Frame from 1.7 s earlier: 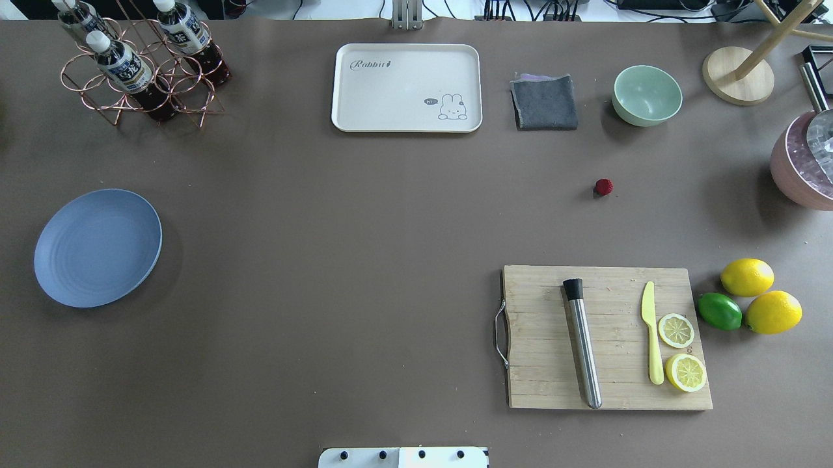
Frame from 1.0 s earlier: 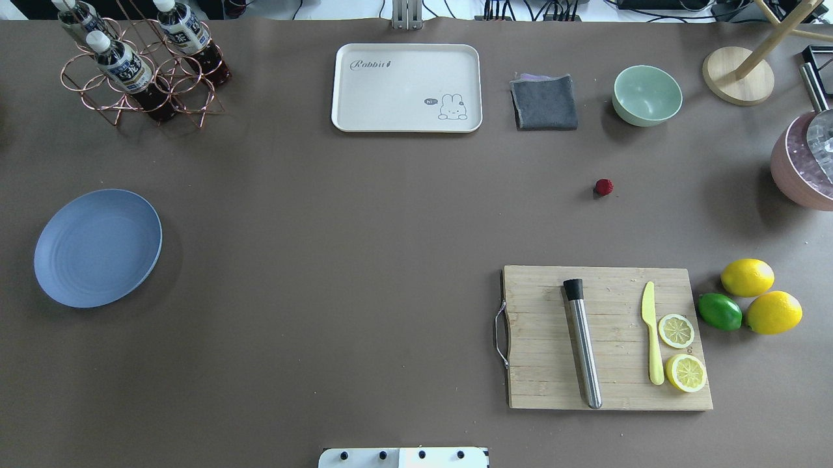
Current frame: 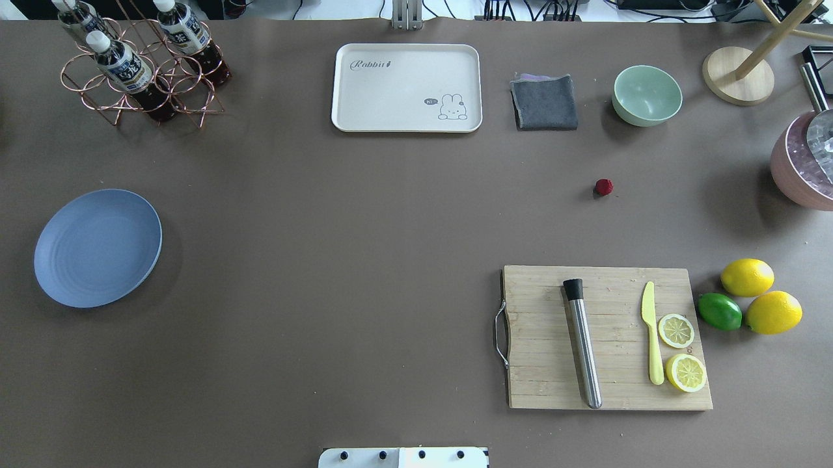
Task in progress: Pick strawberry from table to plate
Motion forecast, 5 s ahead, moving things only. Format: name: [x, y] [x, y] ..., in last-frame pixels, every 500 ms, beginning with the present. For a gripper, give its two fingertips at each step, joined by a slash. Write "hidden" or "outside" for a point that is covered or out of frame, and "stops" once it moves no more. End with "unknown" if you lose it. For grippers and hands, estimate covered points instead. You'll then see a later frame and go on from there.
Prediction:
blue plate: [98, 248] [98, 248] [98, 248] [98, 248] [98, 248] [100, 244] [113, 229] [139, 215] [225, 203] [308, 212] [382, 231]
robot's left gripper: outside outside outside [1, 212]/[44, 211] [29, 225]/[65, 224] [39, 228]/[64, 228] [53, 229]/[54, 228] [73, 223]/[75, 223] [153, 212]/[155, 211] [258, 229]/[260, 228] [319, 253]/[321, 252]
robot's right gripper: outside outside outside outside outside outside outside outside [754, 150]/[800, 140] [652, 163]/[696, 154] [600, 175]/[642, 166]

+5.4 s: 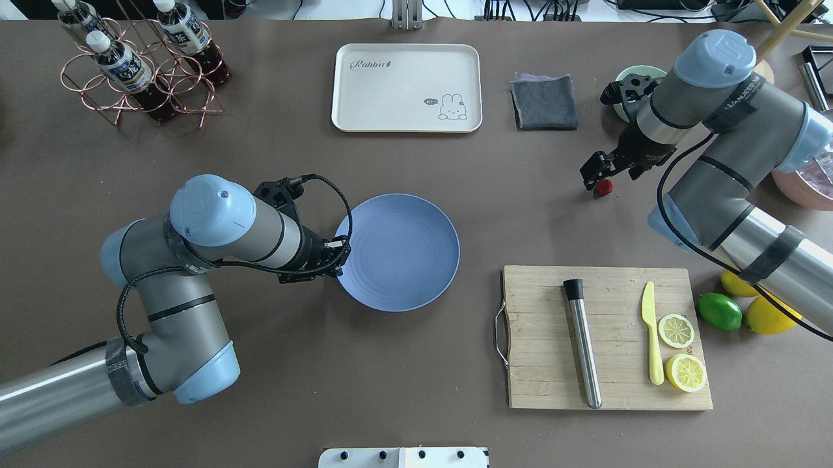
red strawberry: [603, 187] [603, 187] [600, 183] [597, 178] [594, 174] [530, 170] [474, 212] [402, 282] stops
robot's left gripper: [334, 270]/[336, 269] [339, 280]/[341, 280] [339, 281]/[343, 279] [326, 284]/[354, 272] [324, 278]/[351, 266] [282, 233]/[310, 220] [195, 188]/[226, 182] [157, 172]/[190, 168] [151, 173]/[185, 170] [151, 174]/[186, 170] [123, 171]/[159, 168]
robot's right gripper: [589, 185]/[630, 175] [586, 189]/[627, 179] [586, 190]/[622, 180] [593, 187]/[613, 181] [583, 172]/[597, 169] [504, 175]/[520, 175] [420, 236]/[437, 236] [394, 279]/[411, 279] [394, 279]/[411, 278] [384, 265]/[424, 266] [456, 210]/[506, 211]

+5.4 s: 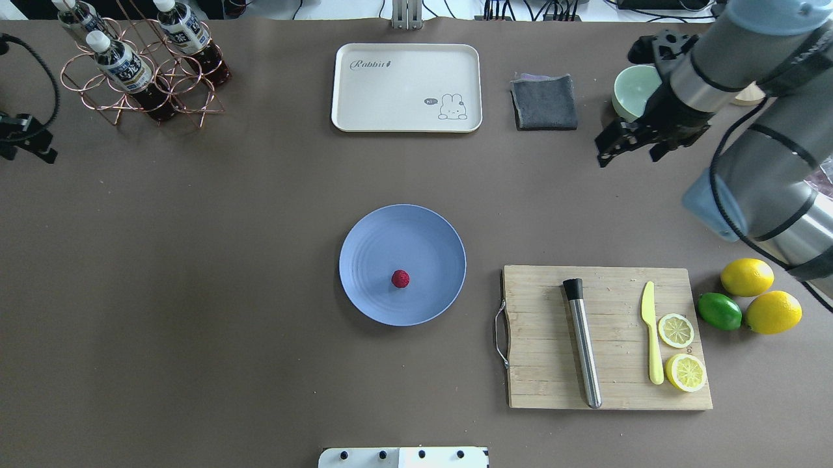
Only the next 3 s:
robot's left gripper: [20, 156]/[58, 159] outside outside outside outside stops
robot's right gripper: [596, 166]/[644, 160] [778, 170]/[822, 156] outside outside stops

